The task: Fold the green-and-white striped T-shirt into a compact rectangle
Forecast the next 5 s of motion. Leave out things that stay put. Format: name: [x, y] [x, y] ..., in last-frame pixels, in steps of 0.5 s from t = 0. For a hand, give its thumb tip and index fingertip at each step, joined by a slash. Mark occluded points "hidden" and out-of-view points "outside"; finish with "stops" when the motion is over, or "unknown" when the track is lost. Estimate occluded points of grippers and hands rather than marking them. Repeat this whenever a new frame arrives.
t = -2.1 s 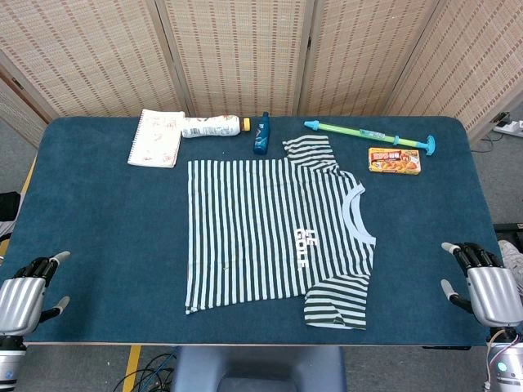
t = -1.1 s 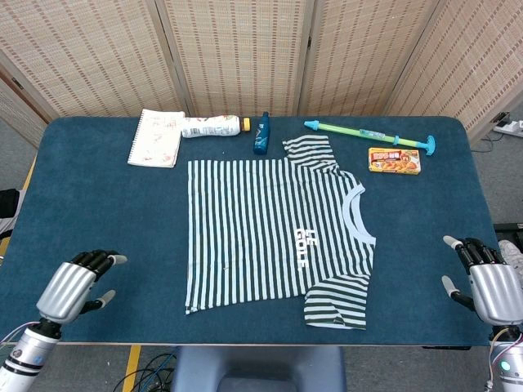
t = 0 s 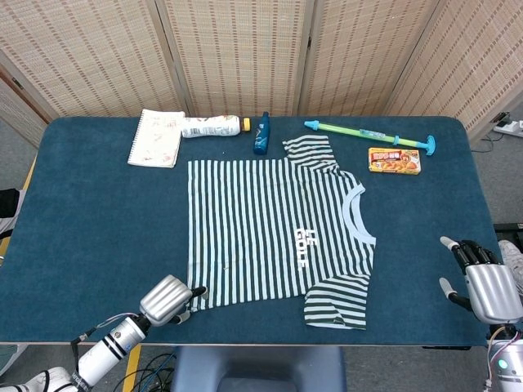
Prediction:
left robot hand: [188, 314]/[206, 296] [199, 313]/[217, 295] [201, 312]/[218, 293] [202, 305]/[215, 286] [202, 304]/[214, 287] [204, 299]/[214, 291] [206, 296]/[213, 291] [207, 294]/[214, 291] [207, 293]/[214, 290] [205, 292]/[212, 289] [203, 291]/[209, 287]
right robot hand: [442, 279]/[442, 239] [446, 282]/[447, 240] [449, 283]/[452, 241] [452, 283]/[455, 241] [452, 283]/[455, 242] [452, 283]/[455, 242] [447, 282]/[448, 241] [422, 281]/[416, 244] [393, 285]/[382, 258] [375, 290]/[364, 269] [364, 289]/[351, 275]

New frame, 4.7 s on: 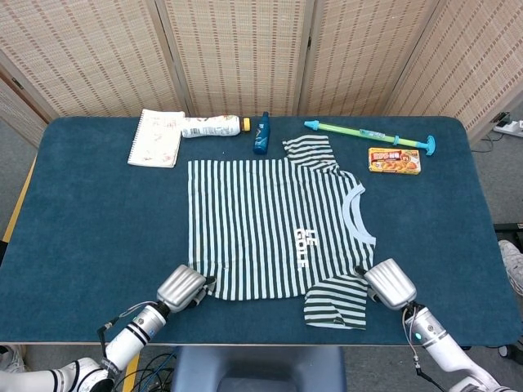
green-and-white striped T-shirt: [281, 231] [281, 231] [278, 233] [264, 249] [255, 264] [251, 276] [248, 290] [248, 285] [251, 274] [255, 266] [256, 263]
left robot hand: [205, 292]/[212, 288] [202, 291]/[208, 287] [189, 287]/[194, 282] [161, 304]/[166, 299] [142, 320]/[147, 315] [132, 338]/[138, 332] [126, 359]/[132, 351] [131, 342]/[137, 335] [146, 304]/[151, 297] [158, 274]/[164, 269] [168, 256]/[173, 251]
right robot hand: [369, 291]/[357, 272] [359, 288]/[346, 278] [354, 301]/[340, 287] [353, 322]/[339, 304] [356, 338]/[342, 319] [361, 351]/[346, 332] [363, 363]/[347, 344] [362, 354]/[347, 335] [355, 330]/[342, 311] [350, 303]/[338, 283] [346, 287]/[334, 266]

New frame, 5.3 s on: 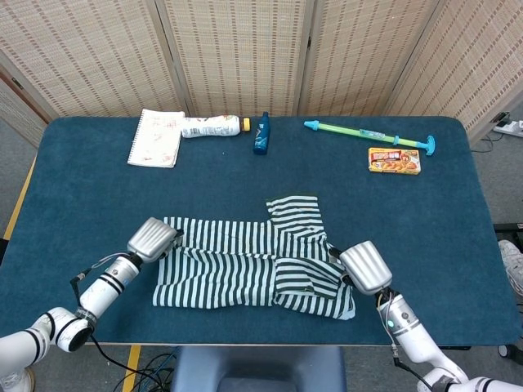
left robot hand: [173, 246]/[179, 241] [177, 234]/[183, 229] [174, 227]/[180, 221] [172, 225]/[178, 220] [170, 224]/[178, 213] [164, 225]/[179, 193] [150, 227]/[162, 190] [133, 234]/[141, 195] [127, 238]/[134, 199] [123, 239]/[130, 199] [118, 240]/[123, 200]
right robot hand: [343, 278]/[332, 258] [341, 269]/[330, 249] [337, 261]/[326, 242] [333, 252]/[324, 233] [332, 246]/[322, 224] [331, 238]/[321, 211] [332, 238]/[321, 205] [335, 259]/[326, 238] [333, 265]/[324, 249] [328, 262]/[319, 250] [325, 244]/[319, 233]

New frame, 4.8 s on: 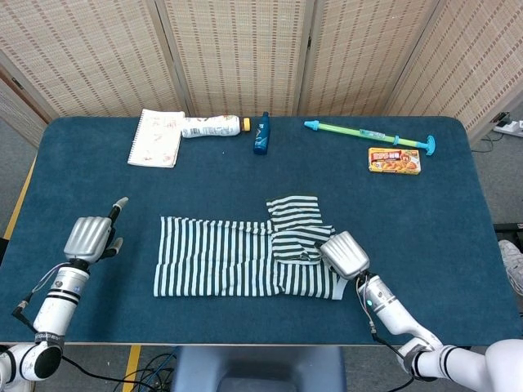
left robot hand: [121, 239]/[127, 199] [114, 242]/[119, 201] [108, 249]/[112, 209] [104, 253]/[107, 212] [104, 257]/[108, 217] [100, 262]/[104, 222] [100, 264]/[104, 224] [100, 266]/[104, 226] stops
right robot hand: [325, 259]/[318, 248] [324, 223]/[320, 209] [317, 203]/[312, 187] [309, 196]/[300, 170] [304, 203]/[295, 180] [301, 203]/[292, 185] [300, 202]/[292, 189] [299, 199]/[292, 189] [297, 198]/[290, 188] [298, 199]/[292, 191] [295, 203]/[289, 194]

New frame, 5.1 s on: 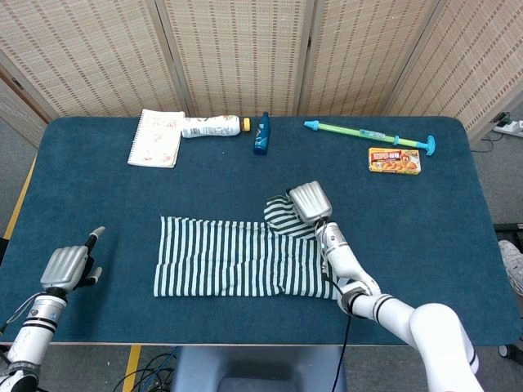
left robot hand: [101, 269]/[104, 228] [103, 269]/[107, 229] [105, 270]/[110, 230] [107, 270]/[112, 230] [113, 265]/[122, 227] [131, 260]/[151, 233] [145, 254]/[166, 234] [151, 256]/[170, 240] [158, 259]/[177, 241] [159, 259]/[180, 239] [163, 258]/[177, 242]
right robot hand: [294, 203]/[288, 194] [307, 232]/[301, 224] [311, 251]/[305, 243] [315, 258]/[305, 245] [325, 257]/[310, 231] [350, 249]/[333, 218] [367, 254]/[351, 219] [369, 249]/[355, 214] [372, 248]/[359, 212] [376, 247]/[363, 211] [377, 247]/[364, 210]

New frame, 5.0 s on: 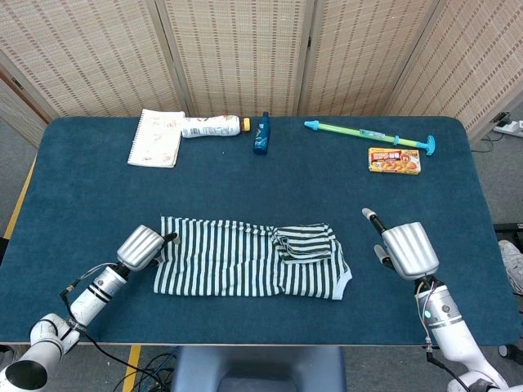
green-and-white striped T-shirt: [252, 260] [252, 259] [253, 259] [244, 259] [223, 259] [216, 259] [233, 257] [246, 256] [257, 256] [259, 256] [261, 257]
left robot hand: [163, 258]/[177, 242] [166, 253]/[175, 245] [169, 254]/[177, 248] [155, 254]/[162, 247] [129, 253]/[135, 245] [131, 251]/[138, 242] [173, 243]/[182, 235] [221, 244]/[230, 235] [261, 249]/[270, 241] [283, 247]/[290, 238] [298, 252]/[306, 243]
right robot hand: [377, 247]/[364, 210] [375, 247]/[363, 210] [375, 247]/[363, 210] [372, 247]/[359, 211] [368, 247]/[354, 211] [371, 245]/[359, 209] [384, 245]/[374, 208] [396, 246]/[387, 207] [402, 247]/[395, 207] [404, 247]/[397, 207] [411, 247]/[404, 207]

